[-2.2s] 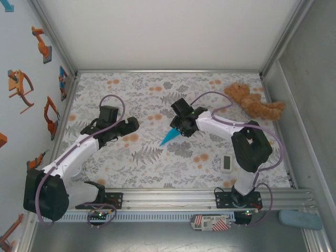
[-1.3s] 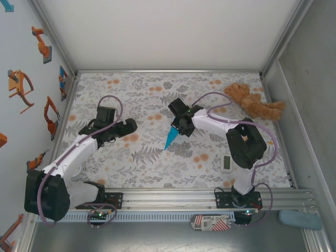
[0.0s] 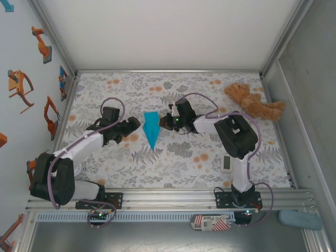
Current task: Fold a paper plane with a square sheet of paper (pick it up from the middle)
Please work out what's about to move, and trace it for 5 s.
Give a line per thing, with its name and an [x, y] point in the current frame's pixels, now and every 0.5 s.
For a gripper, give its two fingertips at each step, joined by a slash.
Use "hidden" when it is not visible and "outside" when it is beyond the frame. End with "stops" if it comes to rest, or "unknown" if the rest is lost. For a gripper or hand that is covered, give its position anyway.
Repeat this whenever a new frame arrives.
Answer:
blue paper plane: [151, 128] [153, 128] [155, 129] [157, 125] [158, 126] [157, 127] [156, 127] [156, 127] [156, 128] [157, 128] [164, 126]
robot's left gripper: [126, 134]/[138, 125] [141, 130]/[147, 126] [147, 128]/[150, 125] [149, 124]/[149, 124] [147, 123]/[147, 123] [147, 126]/[148, 126] [148, 125]/[148, 125] [148, 125]/[149, 125] [149, 125]/[149, 125] [149, 126]/[150, 125] [139, 122]/[146, 118]
robot's right gripper: [158, 124]/[158, 124] [161, 126]/[162, 126] [162, 127]/[162, 127] [165, 125]/[165, 125] [169, 124]/[169, 124] [170, 126]/[171, 126] [165, 128]/[171, 130] [156, 132]/[163, 133] [153, 134]/[160, 134] [156, 135]/[161, 135] [165, 132]/[166, 132]

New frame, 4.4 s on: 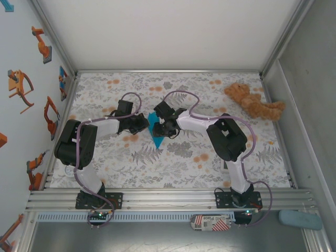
blue paper plane: [156, 128] [162, 128] [172, 116] [178, 108] [177, 107] [177, 105] [178, 103] [180, 102] stops
robot's left gripper: [149, 125]/[150, 125] [143, 124]/[148, 121] [120, 123]/[133, 116] [114, 128]/[130, 120] [114, 129]/[130, 120] [115, 129]/[130, 121] [115, 129]/[131, 121] [110, 123]/[126, 114] [88, 122]/[106, 114] [83, 122]/[102, 117] [89, 121]/[106, 118]
robot's right gripper: [155, 135]/[161, 135] [162, 134]/[164, 134] [180, 119]/[180, 119] [180, 113]/[181, 113] [178, 114]/[183, 113] [178, 111]/[184, 111] [178, 108]/[184, 108] [179, 96]/[187, 96] [221, 103]/[241, 107] [241, 120]/[260, 127] [232, 116]/[251, 120]

